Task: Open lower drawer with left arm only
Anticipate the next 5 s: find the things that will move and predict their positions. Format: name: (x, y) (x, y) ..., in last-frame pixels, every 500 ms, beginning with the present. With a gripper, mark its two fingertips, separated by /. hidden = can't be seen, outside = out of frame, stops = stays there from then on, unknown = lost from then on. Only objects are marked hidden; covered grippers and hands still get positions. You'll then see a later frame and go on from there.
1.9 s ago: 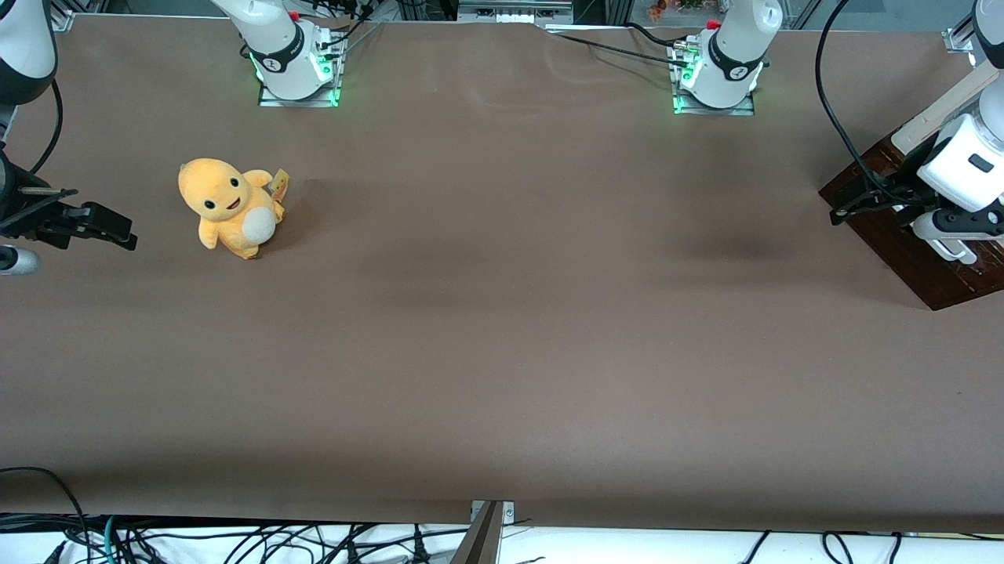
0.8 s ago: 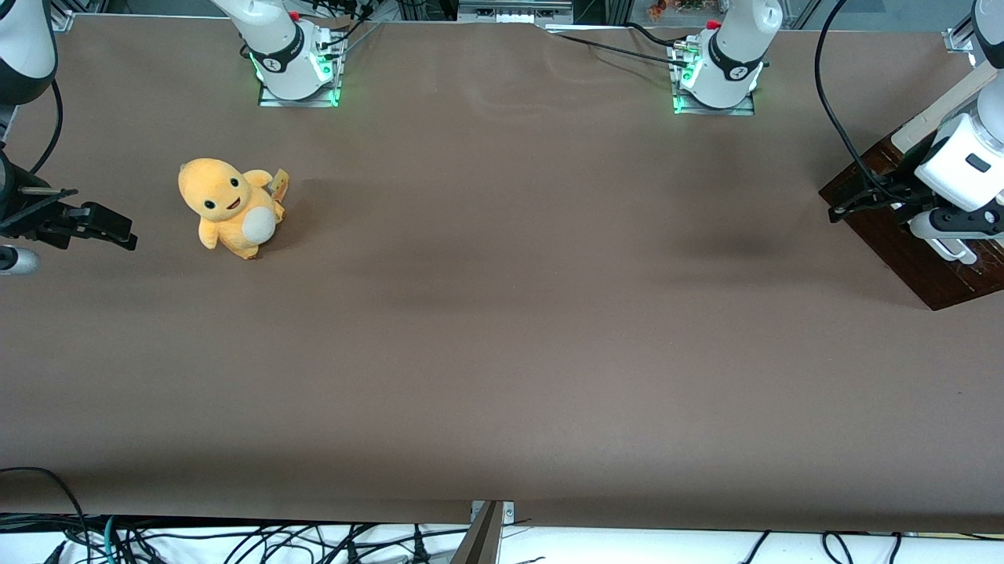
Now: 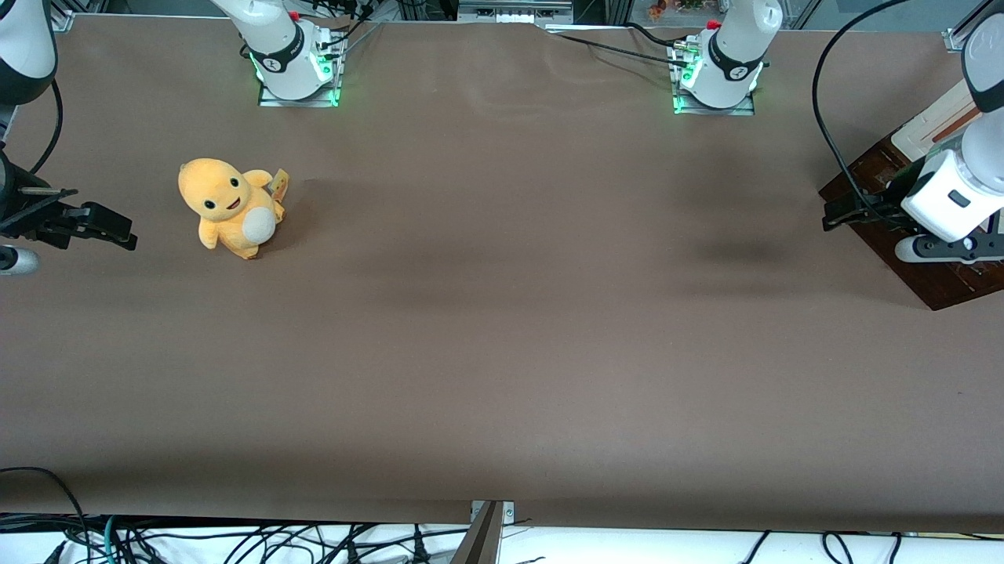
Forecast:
gripper: (826, 225)/(884, 223) (828, 227)/(886, 226) (834, 221)/(893, 218) (870, 209)/(937, 194) (845, 243)/(898, 218) (871, 239)/(916, 213) (905, 246)/(947, 222) (907, 244)/(933, 228) (904, 237)/(927, 224) (907, 230)/(925, 220) (910, 227)/(923, 219)

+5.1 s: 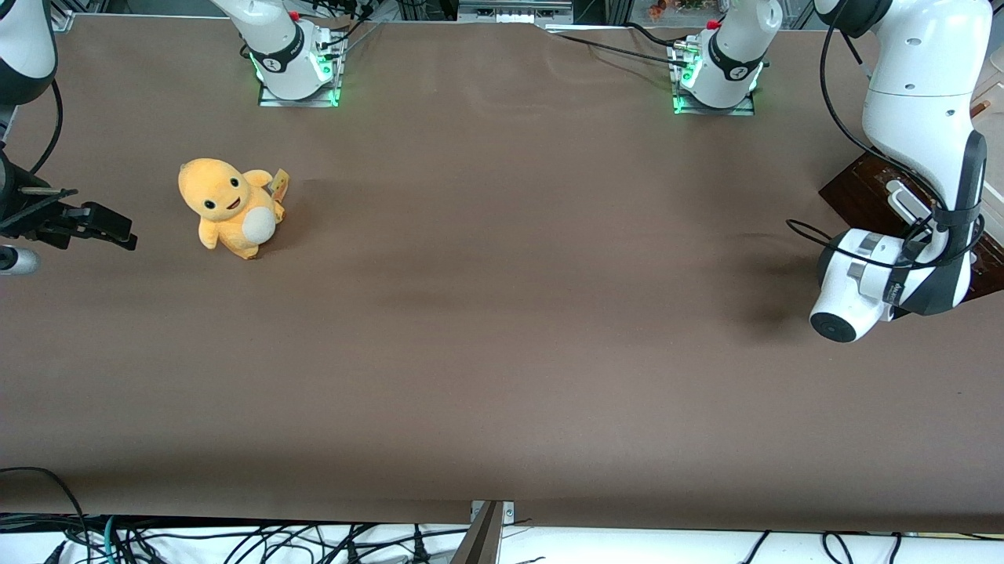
wooden drawer with white handle: (963, 213) (962, 214) (957, 218) (946, 225) (940, 229) (933, 234) (929, 236) stops
gripper: (911, 227)/(923, 220) (914, 225)/(921, 220) (906, 230)/(914, 226) (894, 238)/(901, 234) (890, 241)/(897, 236) (881, 247)/(888, 243) (878, 249)/(885, 245) (863, 253)/(885, 240) (858, 263)/(901, 245) (844, 273)/(900, 251) (808, 260)/(868, 244)

